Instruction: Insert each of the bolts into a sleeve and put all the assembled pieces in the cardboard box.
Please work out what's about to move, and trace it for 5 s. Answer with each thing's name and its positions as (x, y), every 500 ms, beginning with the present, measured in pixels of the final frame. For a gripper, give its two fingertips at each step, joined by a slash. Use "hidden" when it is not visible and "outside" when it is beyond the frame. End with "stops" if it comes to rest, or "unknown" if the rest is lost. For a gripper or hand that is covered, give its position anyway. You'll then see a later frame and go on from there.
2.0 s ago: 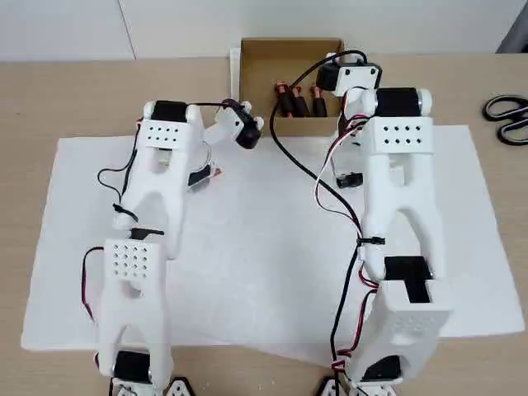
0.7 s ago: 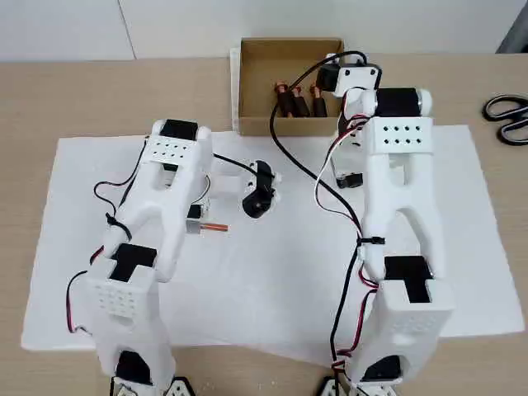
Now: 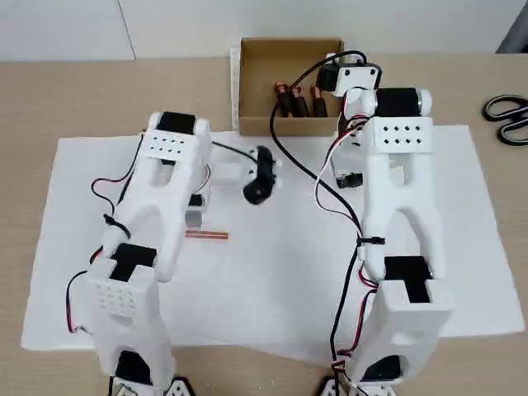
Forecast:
copper bolt: (199, 234) (199, 234) (199, 234) (199, 234) (199, 235) (199, 234) (198, 232) (198, 230) (192, 230) (185, 230) (185, 228)
black sleeve: (355, 177) (355, 177) (355, 177) (355, 177) (354, 182) (353, 189) stops
left gripper: (191, 213)/(191, 229) (189, 153)/(203, 163) (171, 177)/(198, 164) (168, 212)/(200, 185) (181, 245)/(205, 222) (183, 245)/(201, 229) (185, 236)/(201, 224) (188, 227)/(201, 220) (185, 222)/(198, 221) (182, 217)/(195, 221) (183, 212)/(196, 216)
right gripper: (345, 177)/(364, 175) (345, 177)/(364, 175) (345, 177)/(364, 175) (345, 177)/(364, 175) (344, 181)/(364, 179) (343, 188)/(363, 186) stops

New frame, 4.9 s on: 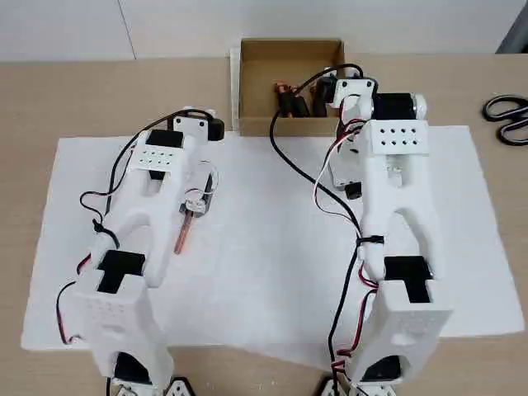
copper bolt: (185, 228) (185, 224) (178, 208) (172, 206) (176, 206) (184, 183) (196, 125) (212, 147) (227, 168) (241, 186) (250, 193)
black sleeve: (353, 189) (353, 188) (353, 185) hidden hidden hidden (308, 207) (294, 215) (280, 224) (269, 230) (269, 231)
left gripper: (183, 211)/(196, 215) (183, 209)/(195, 212) (176, 190)/(188, 193) (168, 186)/(181, 187) (173, 186)/(185, 188) (180, 165)/(194, 167) (191, 112)/(207, 113) (205, 132)/(222, 133) (219, 152)/(237, 153) (231, 169)/(250, 170) (237, 176)/(256, 178)
right gripper: (343, 188)/(363, 186) (343, 187)/(363, 185) (347, 179)/(367, 177) (360, 163)/(381, 160) (347, 174)/(367, 169) (327, 189)/(346, 182) (297, 210)/(318, 202) (283, 219)/(303, 210) (270, 227)/(289, 217) (259, 235)/(278, 224) (260, 236)/(278, 224)

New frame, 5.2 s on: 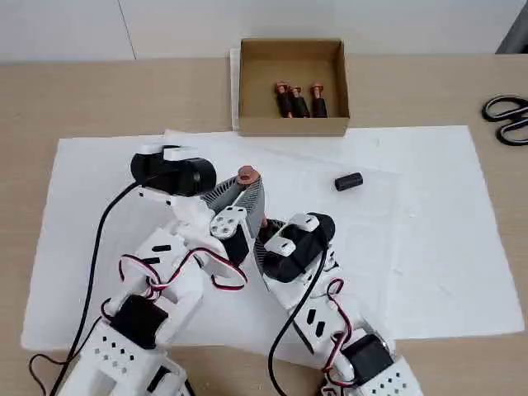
copper bolt: (254, 196) (257, 205) (259, 213) (261, 220) (263, 225) (263, 230) (264, 236) (267, 235) (280, 231) (334, 212) (343, 144)
black sleeve: (269, 232) (268, 233) hidden hidden hidden hidden (265, 238) (268, 238) (280, 233) (333, 214) hidden
left gripper: (239, 179)/(258, 181) (242, 187)/(261, 188) (246, 198)/(265, 199) (250, 206)/(268, 208) (250, 213)/(270, 218) (247, 218)/(271, 232) (244, 224)/(272, 246) (211, 216)/(256, 221) (130, 214)/(177, 206) (87, 240)/(125, 231) (81, 247)/(116, 238)
right gripper: (260, 236)/(278, 224) (259, 237)/(277, 225) (259, 237)/(278, 225) (259, 237)/(278, 225) (259, 237)/(278, 225) (258, 239)/(277, 226) (257, 240)/(276, 227) (260, 239)/(279, 226) (272, 234)/(291, 224) (323, 214)/(344, 207) (332, 149)/(352, 143)

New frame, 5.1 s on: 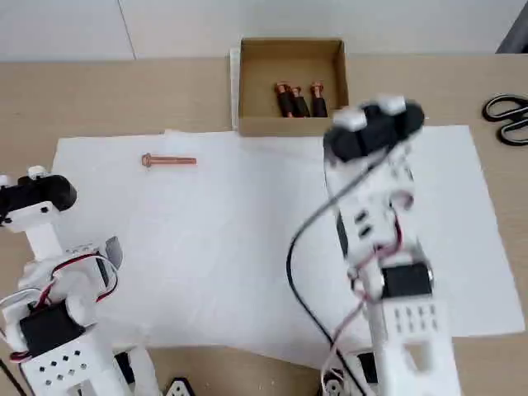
copper bolt: (342, 128) (323, 79) (330, 91) (329, 96) (329, 98) (331, 99) stops
copper bolt with black sleeve: (285, 100) (285, 100) (285, 100) (285, 100) (285, 100) (283, 100) (277, 102) (271, 104) stops
right gripper: (331, 134)/(351, 128) (314, 84)/(332, 80) (322, 97)/(339, 94) (321, 103)/(338, 99) (320, 104)/(342, 99) (321, 107)/(359, 95) (336, 123)/(374, 115) (351, 140)/(389, 135) (361, 154)/(395, 148) (363, 166)/(387, 148) (358, 182)/(378, 163)

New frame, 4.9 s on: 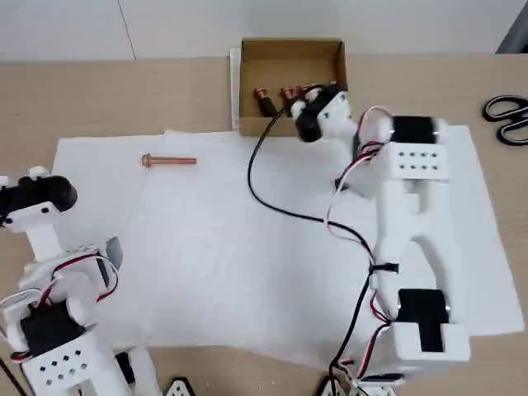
black sleeve: (348, 181) (348, 181) (348, 181) (349, 181) (349, 181) (355, 180) hidden hidden (334, 212) (331, 219) (332, 224)
right gripper: (362, 185)/(380, 157) (339, 169)/(372, 186) (344, 171)/(368, 196) (348, 172)/(359, 194) (353, 173)/(350, 191) (360, 171)/(354, 189) (379, 163)/(388, 178) (349, 191)/(365, 195) (325, 211)/(344, 207) (321, 216)/(341, 213) (323, 220)/(342, 217)

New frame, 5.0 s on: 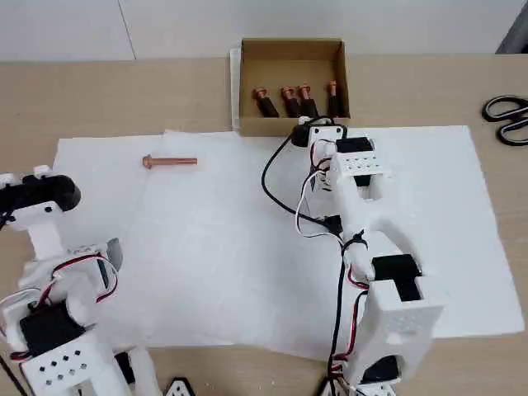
copper bolt: (169, 161) (168, 161) (168, 161) (168, 161) (168, 161) (168, 161) (163, 165) (162, 168) (174, 178) (171, 187) (171, 187)
black sleeve: (332, 224) (332, 224) (333, 212) (336, 212) stops
left gripper: (82, 247)/(117, 239) (80, 245)/(115, 236) (70, 202)/(119, 199) (113, 192)/(149, 179) (155, 183)/(180, 160) (163, 181)/(184, 157) (164, 177)/(175, 165) (160, 168)/(168, 160) (149, 137)/(159, 130) (149, 145)/(161, 136) (148, 158)/(164, 141)
right gripper: (323, 220)/(342, 217) (321, 219)/(342, 216) (321, 212)/(343, 207) (323, 212)/(345, 207) stops

